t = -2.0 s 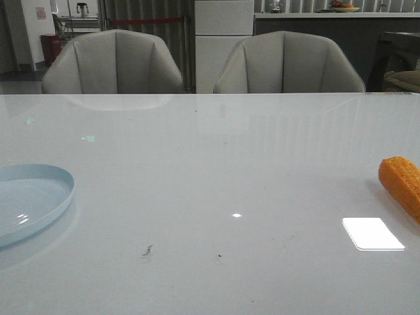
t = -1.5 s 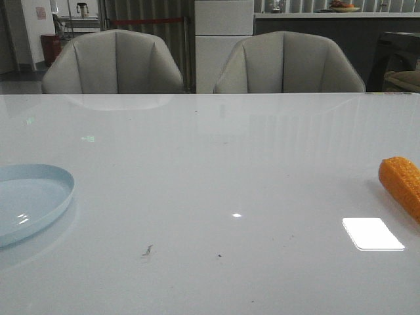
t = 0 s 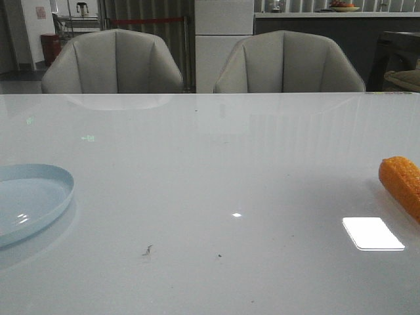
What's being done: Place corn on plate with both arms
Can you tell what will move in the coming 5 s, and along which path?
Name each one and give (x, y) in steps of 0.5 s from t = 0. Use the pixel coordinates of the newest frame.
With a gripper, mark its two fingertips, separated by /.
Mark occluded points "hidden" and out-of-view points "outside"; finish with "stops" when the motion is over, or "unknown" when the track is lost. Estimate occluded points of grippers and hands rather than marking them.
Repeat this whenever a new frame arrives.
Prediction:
light blue plate: (3, 206) (3, 206) (3, 206) (3, 206) (3, 206) (3, 206) (11, 196) (44, 149) (134, 78) (192, 137) (199, 183)
robot's left gripper: outside outside outside outside outside outside outside outside (78, 89)/(85, 85) (144, 137)/(152, 134) (140, 187)/(148, 186)

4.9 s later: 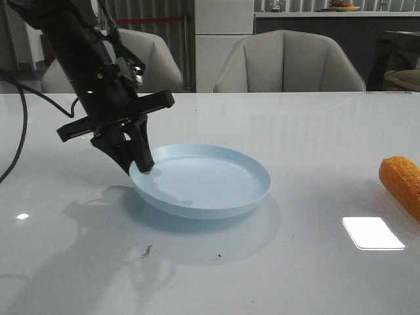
light blue plate: (200, 181) (190, 194) stops
orange corn cob: (411, 190) (411, 190) (411, 190) (411, 190) (411, 190) (411, 190) (413, 189) (418, 188) (419, 189) (377, 131) (269, 98)
robot's left gripper: (143, 183)/(151, 181) (131, 195)/(143, 193) (129, 133)/(152, 131) outside outside outside outside outside outside stops
robot's right gripper: outside outside outside outside outside outside (381, 156)/outside (403, 191)/outside (415, 200)/outside (384, 166)/outside (229, 42)/(260, 49)

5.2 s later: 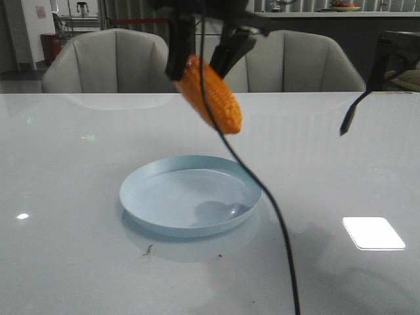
orange corn cob: (208, 94) (200, 143) (194, 184) stops
robot's right gripper: (172, 85)/(205, 90) (155, 168)/(188, 167) (151, 168)/(193, 166) (207, 28)/(249, 34) outside outside outside stops

